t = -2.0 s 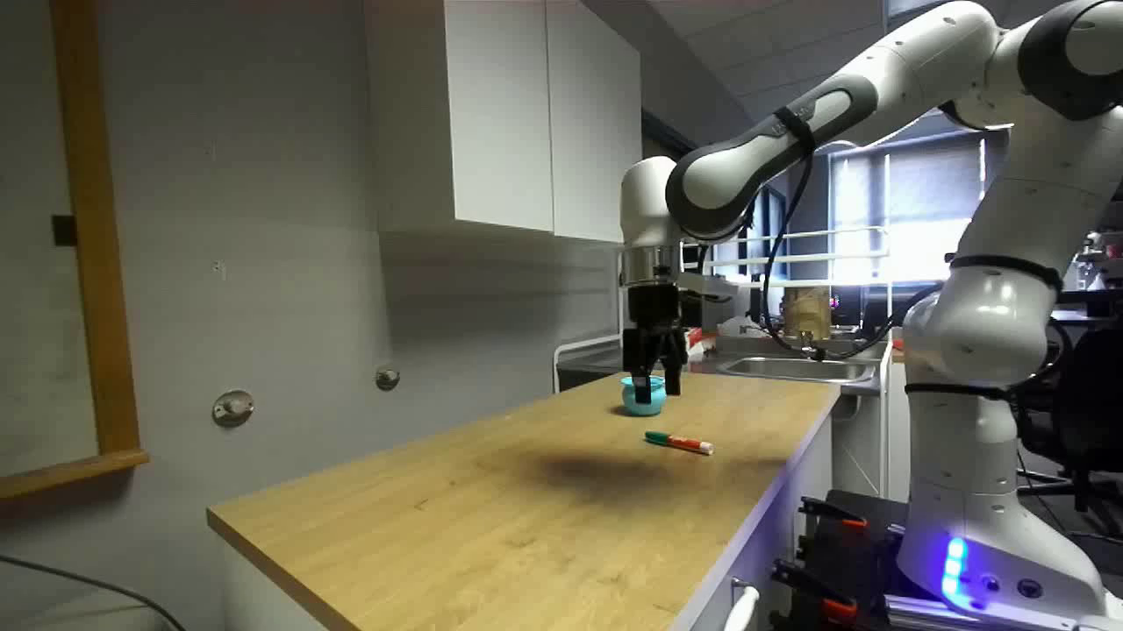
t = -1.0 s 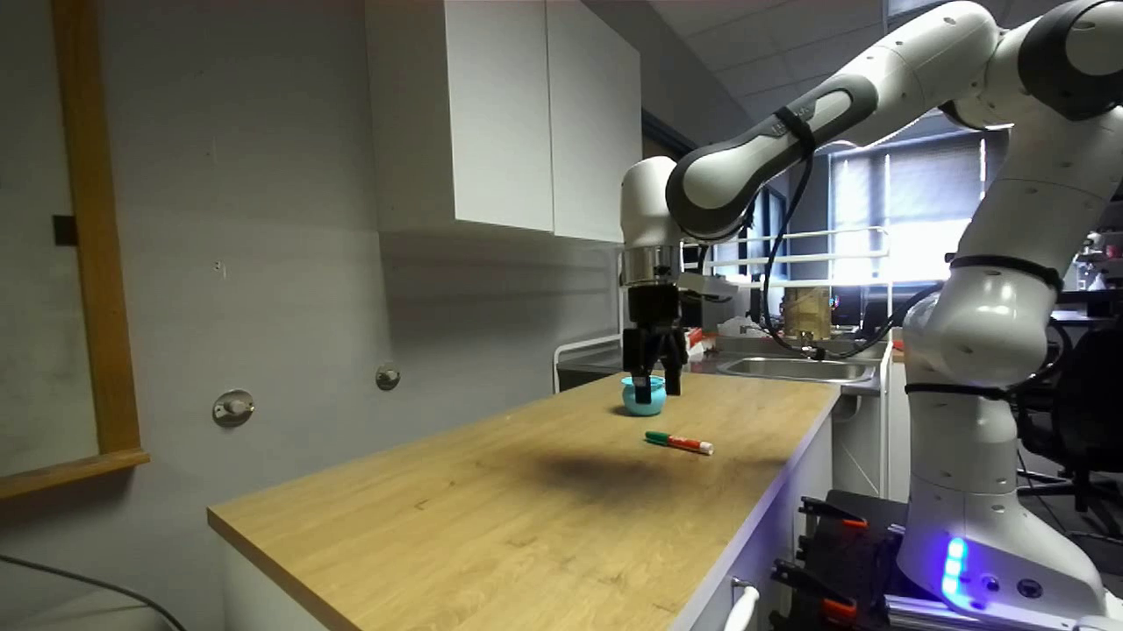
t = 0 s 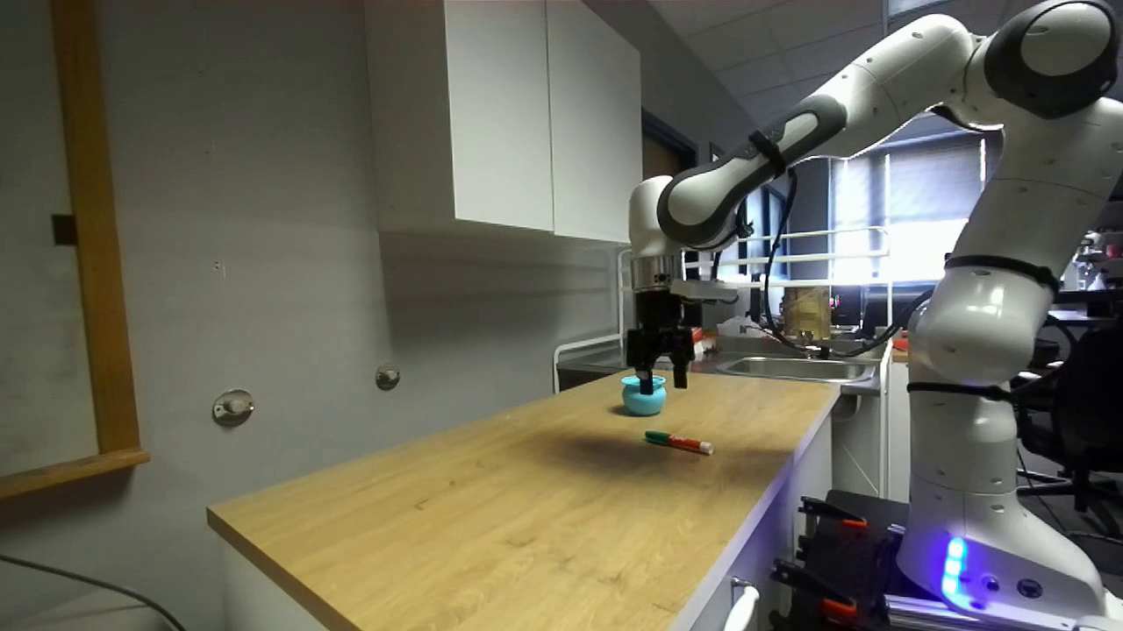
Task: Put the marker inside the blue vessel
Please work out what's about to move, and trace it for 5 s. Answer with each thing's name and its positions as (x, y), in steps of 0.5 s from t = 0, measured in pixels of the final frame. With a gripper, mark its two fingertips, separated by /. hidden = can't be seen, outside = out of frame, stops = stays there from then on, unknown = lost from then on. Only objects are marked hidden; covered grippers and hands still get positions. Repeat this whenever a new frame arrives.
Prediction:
red marker with green cap: (679, 443) (679, 443) (679, 443) (677, 435) (674, 426) (665, 410) (641, 362) (635, 335) (637, 318) (639, 312) (639, 328)
gripper: (679, 386)/(648, 392) (688, 401)/(657, 409) (691, 427)/(662, 437) (689, 442)/(671, 453) (676, 441)/(673, 443) (667, 430)/(665, 432) (646, 393)/(643, 394) (629, 334)/(626, 335) (634, 308)/(631, 308) (642, 317)/(639, 317) (651, 345)/(648, 345)

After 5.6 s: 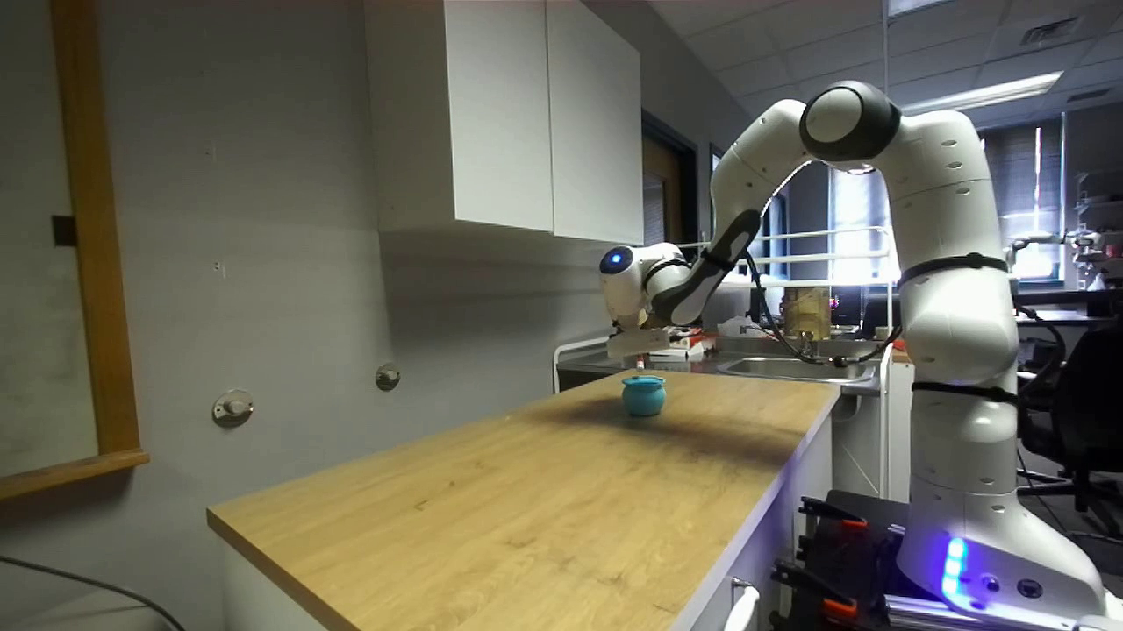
red marker with green cap: (639, 347) (634, 349) (639, 359) (645, 364) (652, 368) (650, 362) (643, 353) (642, 354) (642, 363) (643, 374) (644, 385)

